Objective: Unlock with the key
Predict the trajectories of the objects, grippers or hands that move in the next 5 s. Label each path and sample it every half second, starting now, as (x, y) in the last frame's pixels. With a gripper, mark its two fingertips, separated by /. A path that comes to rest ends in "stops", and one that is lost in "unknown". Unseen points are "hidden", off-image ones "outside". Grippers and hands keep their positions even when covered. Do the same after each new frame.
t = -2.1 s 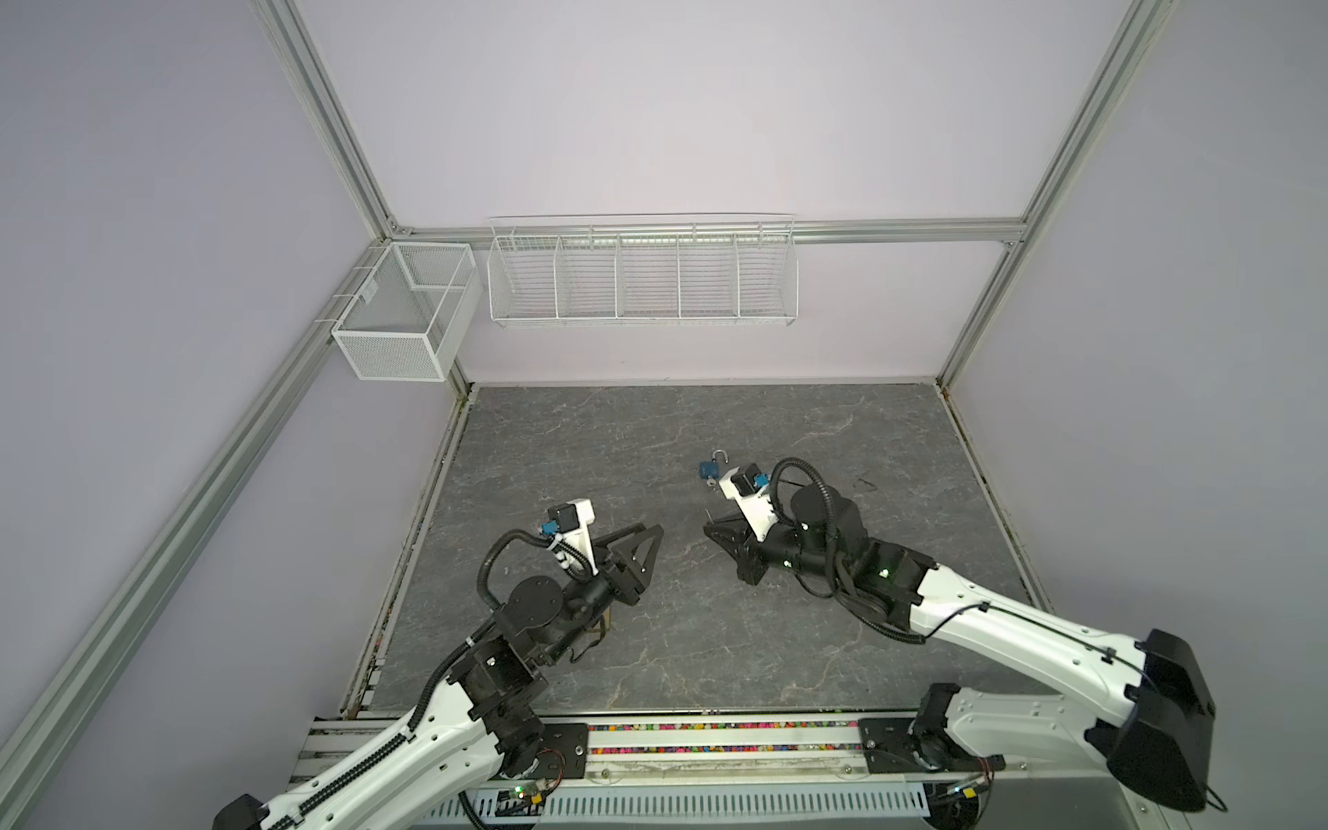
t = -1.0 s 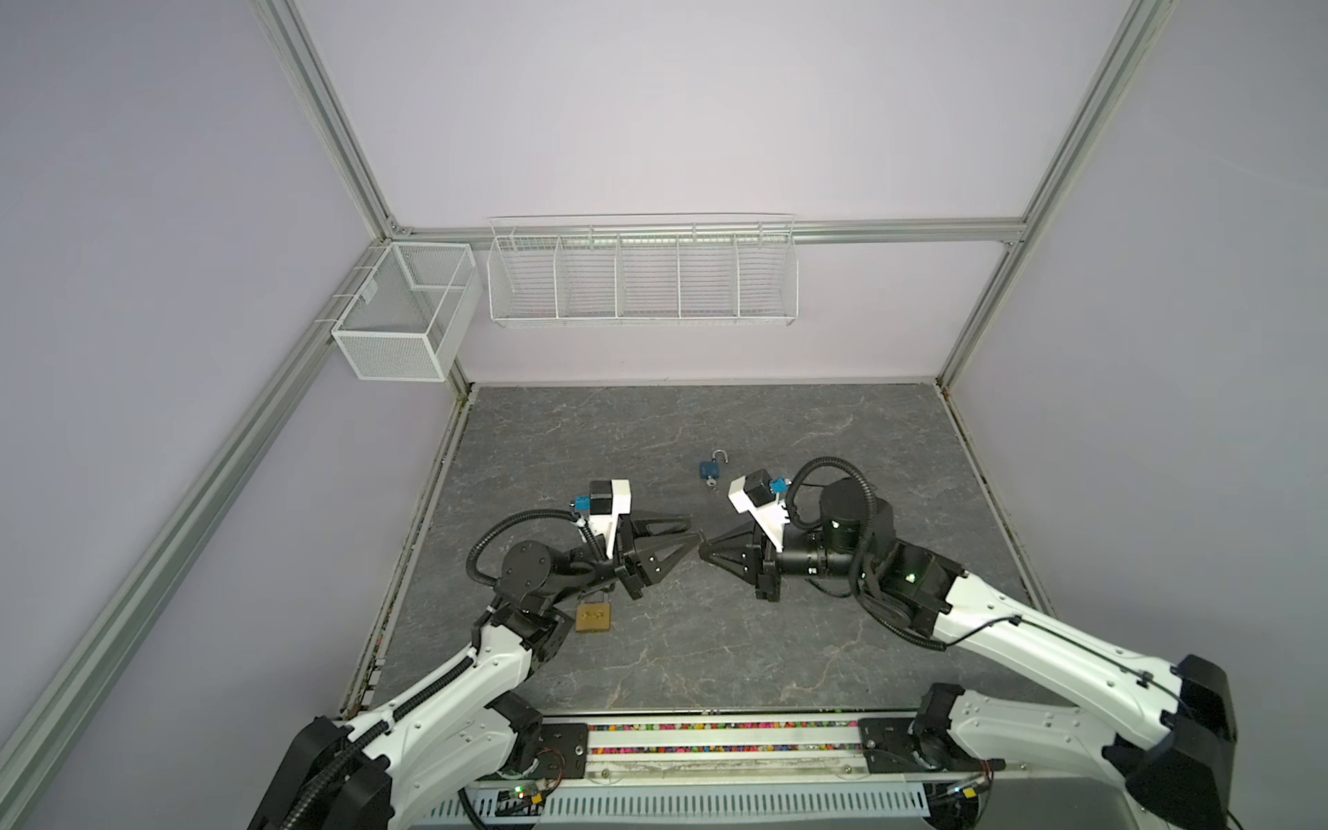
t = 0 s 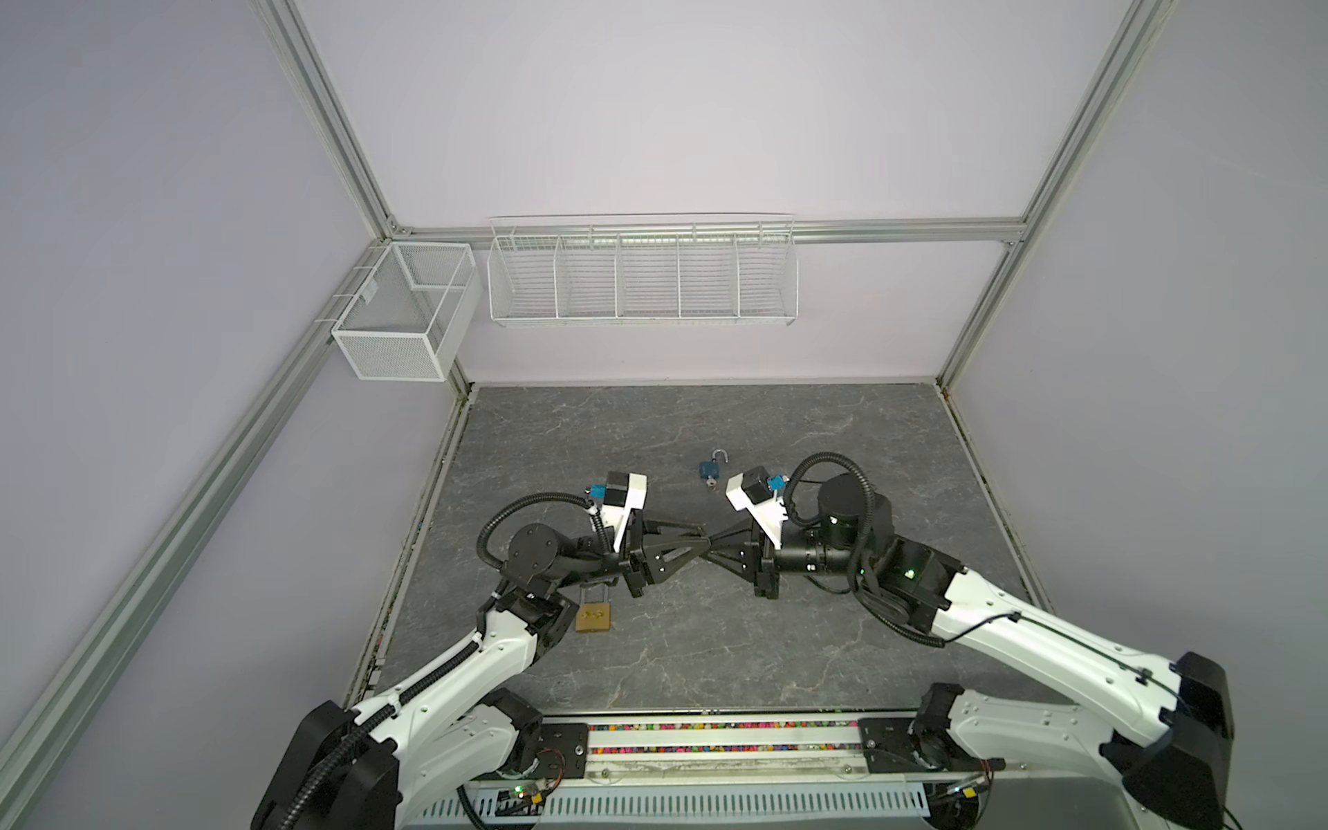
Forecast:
small silver key: (699, 546) (709, 541) (703, 523) (695, 523) (696, 523) (699, 520) stops
robot's left gripper: (705, 530)/(706, 542) (708, 535)/(708, 536) (702, 499)/(702, 499) (693, 517)/(693, 517) (685, 509)/(686, 509) (695, 508)/(695, 508) (699, 507)/(699, 507) (695, 503)/(696, 503) stops
robot's right gripper: (698, 550)/(698, 549) (697, 551)/(699, 546) (734, 554)/(753, 530) (732, 545)/(743, 531) (715, 531)/(721, 523) (705, 524)/(710, 516) (703, 515)/(709, 505) (699, 518)/(702, 511) stops

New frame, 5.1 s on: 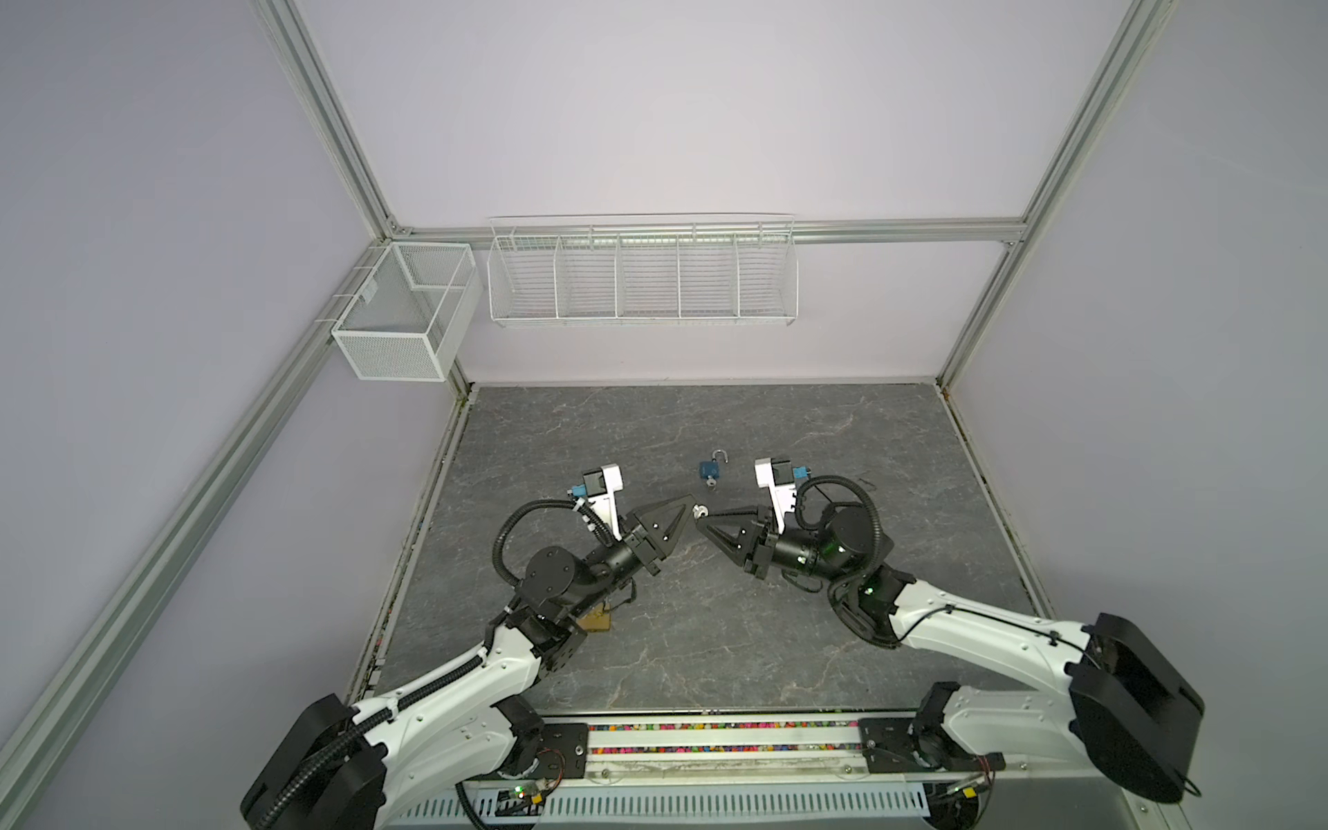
small silver key: (699, 510) (699, 510) (699, 510) (697, 509) (697, 508) (705, 504) (743, 519) (776, 573) (776, 580) stops
robot's left gripper: (691, 498)/(692, 499) (692, 498)/(692, 499) (692, 499)/(692, 499) (692, 498)/(692, 499) (692, 498)/(692, 498) (688, 495)/(692, 498) (617, 483)/(655, 477) (590, 564)/(643, 547) (574, 625)/(615, 607) (579, 622)/(613, 612) (600, 623)/(643, 610)
robot's right gripper: (697, 523)/(698, 519) (697, 522)/(698, 518) (698, 520)/(699, 516) (701, 514)/(703, 511) (697, 514)/(697, 512) (698, 512)/(698, 511) (762, 513)/(763, 513) (790, 588)/(790, 587) (788, 600)/(788, 600) stops

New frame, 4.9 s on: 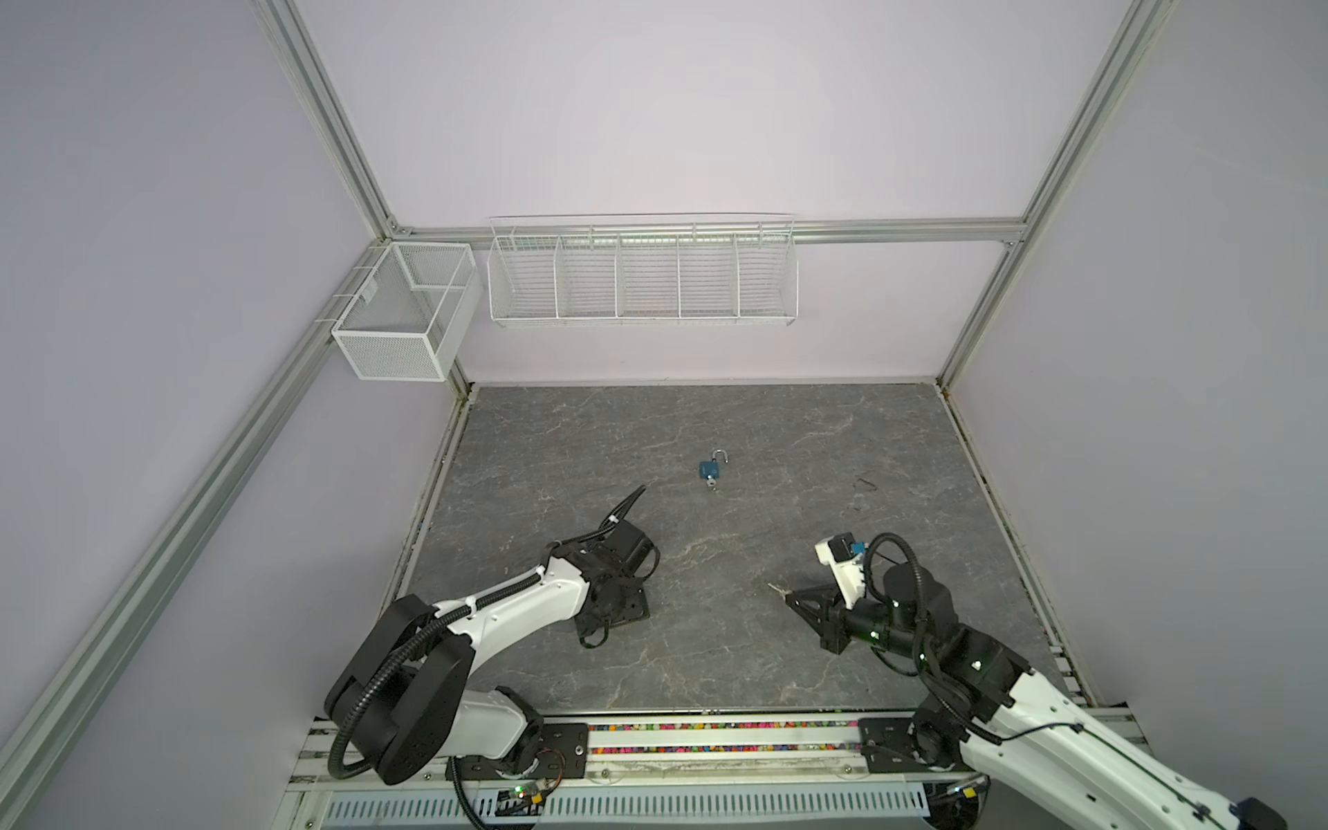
small silver key: (776, 589) (780, 587) (780, 587) (782, 589) (781, 589) (769, 585) (745, 573) (730, 566) stops
brass padlock with long shackle: hidden (610, 610) hidden hidden (616, 606) hidden hidden (690, 541) stops
robot's left gripper: (598, 623)/(637, 611) (602, 612)/(642, 599) (601, 618)/(636, 600) (605, 616)/(635, 602) (627, 607)/(653, 594) (685, 578)/(704, 562) (693, 565)/(705, 547) (699, 562)/(710, 544) stops
robot's right gripper: (787, 598)/(787, 598) (789, 598)/(789, 597) (789, 599)/(790, 598) (791, 598)/(791, 597) (787, 601)/(787, 601) (772, 600)/(773, 600) (743, 588)/(743, 588) (739, 576)/(740, 576) stops

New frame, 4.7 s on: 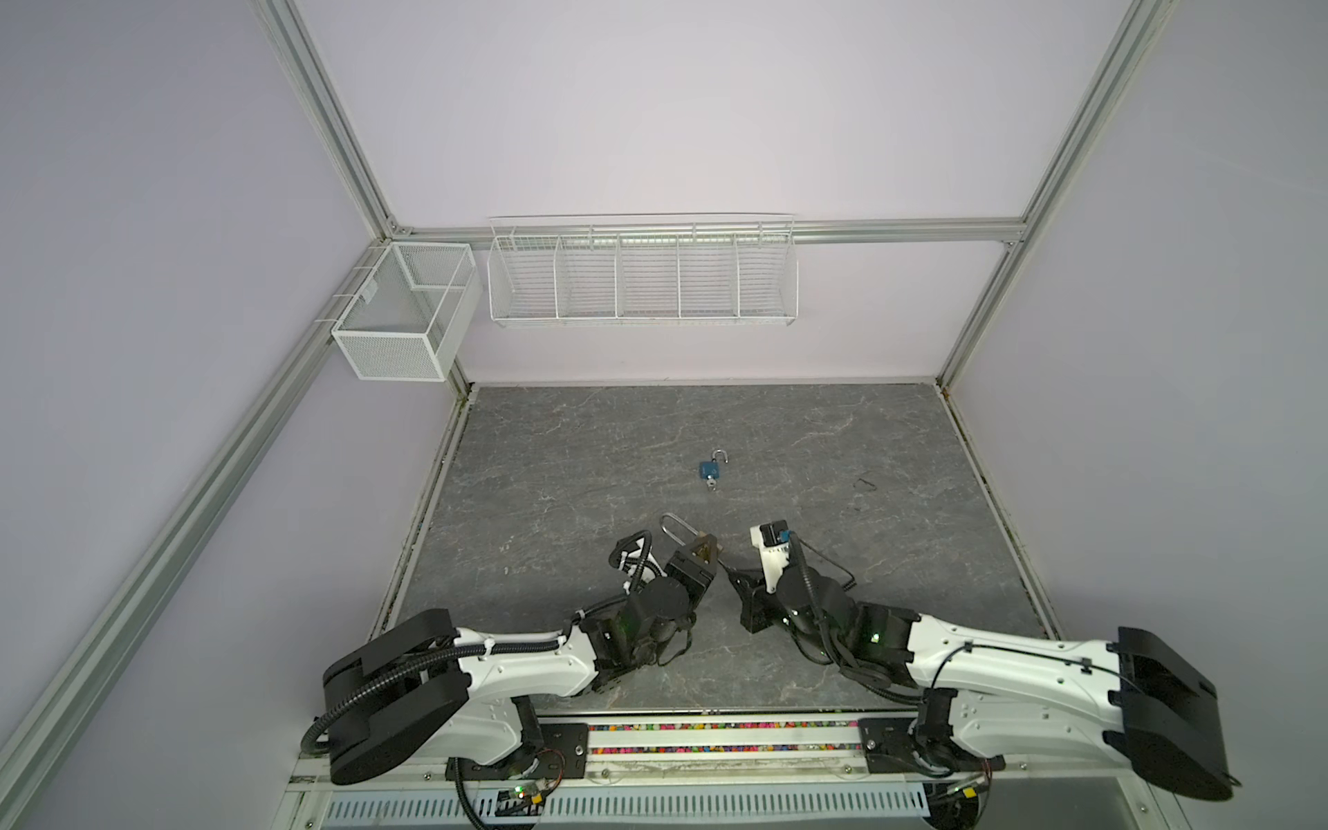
small silver key: (724, 564) (725, 563) (726, 561) (730, 558) (732, 556) (740, 552) (736, 551) (741, 548) stops
brass padlock with long shackle: (693, 539) (696, 539) (699, 538) (701, 535) (705, 534) (711, 529) (709, 527) (714, 525) (717, 523) (726, 521) (730, 519)
robot's left gripper: (703, 559)/(712, 541) (706, 558)/(715, 541) (711, 557)/(719, 540) (714, 554)/(722, 538) (717, 553)/(725, 537) (724, 548)/(731, 532) (721, 547)/(728, 531) (723, 545)/(731, 529) (730, 543)/(736, 527) stops
robot's right gripper: (731, 575)/(731, 575) (732, 574)/(733, 574) (735, 570)/(736, 570) (738, 567)/(739, 566) (740, 565)/(740, 565) (747, 560)/(747, 560) (742, 560)/(742, 560) (742, 559)/(742, 559) (749, 556)/(750, 556) stops

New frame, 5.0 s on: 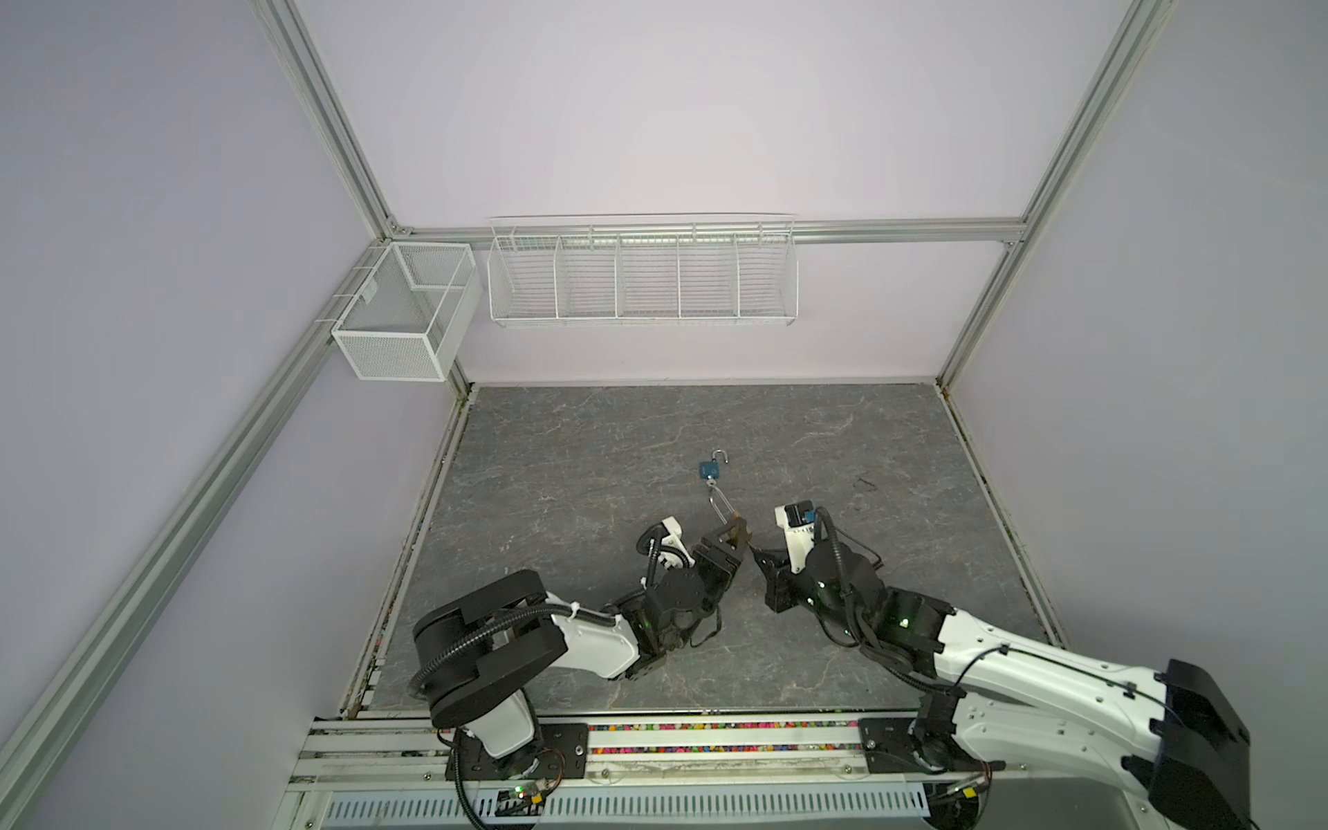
robot's left gripper: (738, 541)/(745, 525) (738, 547)/(745, 531) (728, 546)/(736, 530) (724, 549)/(734, 533) (718, 553)/(728, 536) (722, 554)/(730, 538) (722, 550)/(729, 533) (724, 550)/(731, 534) (691, 518)/(709, 516) (711, 523)/(727, 542) (745, 516)/(752, 526)
robot's right gripper: (755, 555)/(756, 555) (751, 555)/(752, 555) (741, 554)/(741, 554) (736, 557)/(739, 556) (739, 553)/(757, 545) (727, 568)/(745, 559) (717, 553)/(728, 548) (723, 553)/(729, 550) (754, 545)/(759, 543) (743, 539)/(746, 536) (739, 539)/(743, 536)

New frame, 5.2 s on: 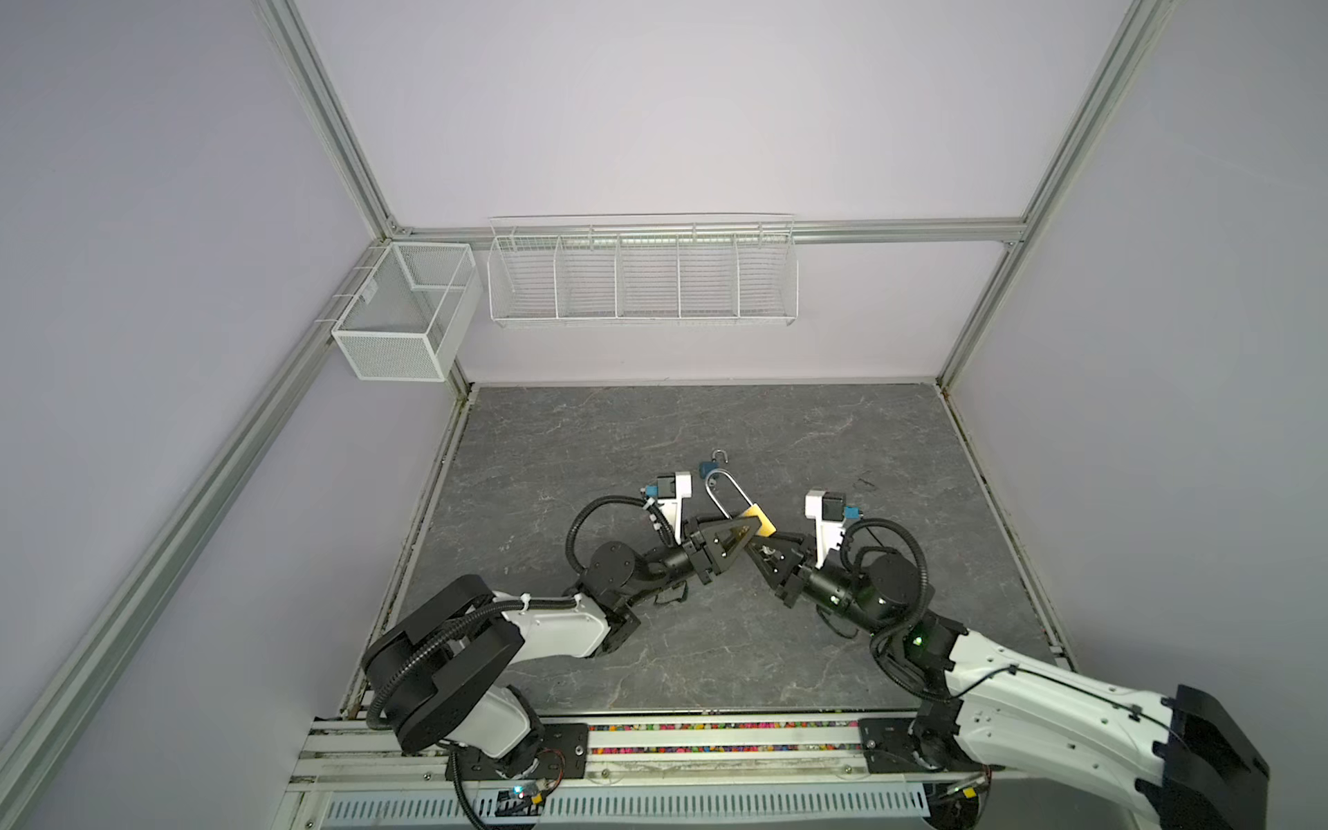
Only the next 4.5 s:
small silver key: (768, 544) (758, 544) (750, 544) (745, 547) (747, 563) (747, 568) (748, 564) (752, 560) (758, 552) (759, 546)
robot's left gripper: (755, 519)/(759, 525) (756, 514)/(757, 516) (724, 512)/(725, 513) (722, 516)/(723, 516) (734, 533)/(734, 534) (737, 536)/(738, 537) (738, 530)/(738, 533) (742, 526)/(744, 537) (745, 527)/(746, 529) (745, 517)/(745, 519)
robot's right gripper: (742, 536)/(745, 533) (748, 536)/(753, 529) (774, 547)/(792, 534) (753, 564)/(762, 557) (755, 554)/(765, 545) (741, 549)/(744, 545) (742, 543)/(744, 539) (745, 536)/(747, 533) (753, 527)/(755, 525) (752, 520)/(754, 517)

